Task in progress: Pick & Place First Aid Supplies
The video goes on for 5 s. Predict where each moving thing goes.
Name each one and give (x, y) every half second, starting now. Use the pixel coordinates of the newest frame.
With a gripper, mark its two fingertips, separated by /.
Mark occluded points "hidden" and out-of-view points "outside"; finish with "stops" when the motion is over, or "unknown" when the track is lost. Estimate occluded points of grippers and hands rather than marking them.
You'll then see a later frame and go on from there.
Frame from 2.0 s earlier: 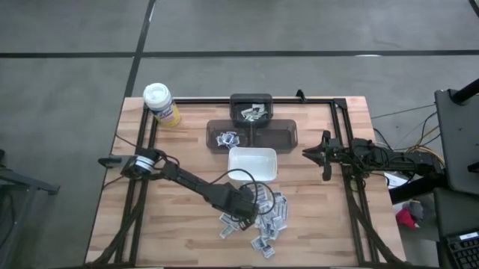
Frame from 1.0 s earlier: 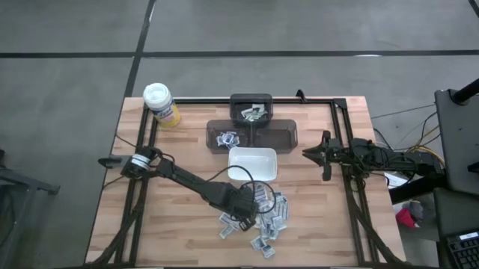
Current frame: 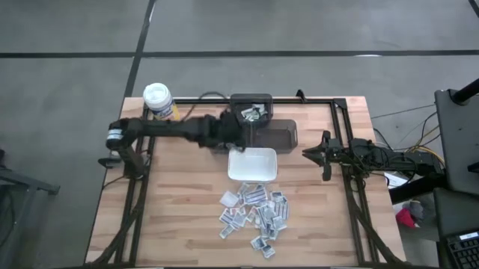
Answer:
blue and white wipe packet: (238, 149) (232, 135) (228, 136) stops
robot's left gripper: (231, 128)/(231, 128) (224, 122)/(224, 122) (225, 130)/(225, 130) (222, 134)/(222, 134) (222, 134)/(222, 134) (219, 134)/(224, 135) (227, 159)/(232, 160) (236, 199)/(240, 200) (238, 203)/(241, 208) (230, 187)/(234, 193) (219, 187)/(219, 193)
robot's right gripper: (302, 155)/(302, 152) (302, 155)/(302, 152) (302, 154)/(302, 152) (302, 154)/(302, 152) (302, 154)/(302, 152) (302, 154)/(302, 152) (302, 154)/(302, 152) (302, 154)/(302, 152) (302, 154)/(302, 152) (303, 154)/(302, 152) (308, 164)/(307, 162)

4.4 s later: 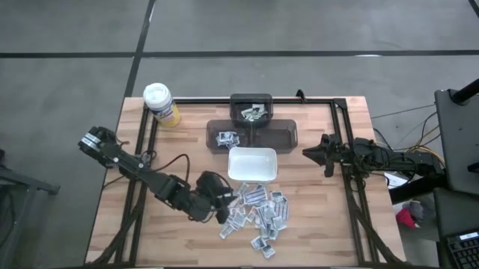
robot's left gripper: (233, 189)/(237, 195) (222, 188)/(223, 193) (210, 179)/(210, 185) (208, 177)/(207, 183) (203, 168)/(201, 174) (190, 165)/(188, 171) stops
robot's right gripper: (302, 153)/(302, 152) (309, 161)/(307, 159) (300, 179)/(299, 177) (296, 181)/(295, 179) (287, 185)/(288, 183) (286, 187)/(286, 185) (284, 191)/(285, 188) (286, 193)/(288, 185) (281, 195)/(284, 188) stops

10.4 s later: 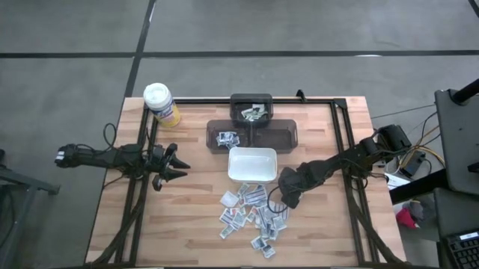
blue and white wipe packet: hidden hidden hidden (282, 179) (268, 153) (254, 127) (246, 130) (238, 133) (236, 137) (238, 139) (241, 140)
robot's right gripper: (291, 191)/(293, 187) (292, 189)/(292, 189) (292, 189)/(292, 189) (287, 189)/(287, 189) (266, 158)/(266, 158) (259, 125)/(259, 125) (245, 122)/(245, 122) (242, 130)/(242, 130) (240, 131)/(240, 131) (240, 131)/(241, 127) (256, 133)/(257, 132)

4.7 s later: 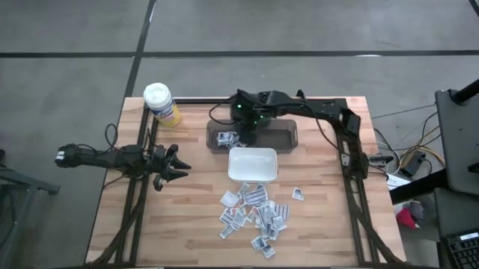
blue and white wipe packet: (298, 194) (298, 194) (298, 194) (298, 194) (298, 194) (298, 194) (298, 194) (296, 194) (296, 193) (296, 192) (286, 182)
robot's right gripper: (243, 129)/(243, 126) (265, 143)/(266, 143) (296, 172)/(296, 172) (298, 181)/(298, 181) (300, 186)/(301, 182) (301, 190)/(302, 186) (301, 192)/(302, 188) (300, 193)/(302, 189) (300, 191)/(301, 190) (301, 192)/(301, 192) (288, 195)/(288, 195)

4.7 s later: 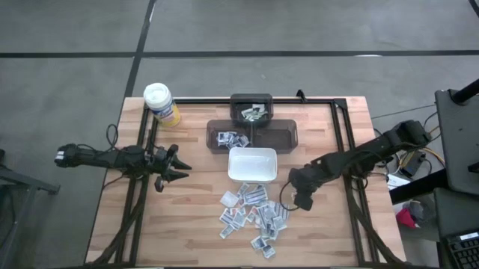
blue and white wipe packet: (296, 192) (279, 175) (262, 158) hidden hidden hidden hidden (233, 137) stops
robot's right gripper: (298, 195)/(298, 195) (282, 194)/(282, 194) (260, 154)/(260, 154) (242, 129)/(242, 129) (233, 132)/(233, 132) (230, 134)/(230, 134) (233, 134)/(234, 132) (239, 131)/(239, 128) (260, 143)/(260, 140) (276, 183)/(276, 180) (287, 220)/(286, 217)

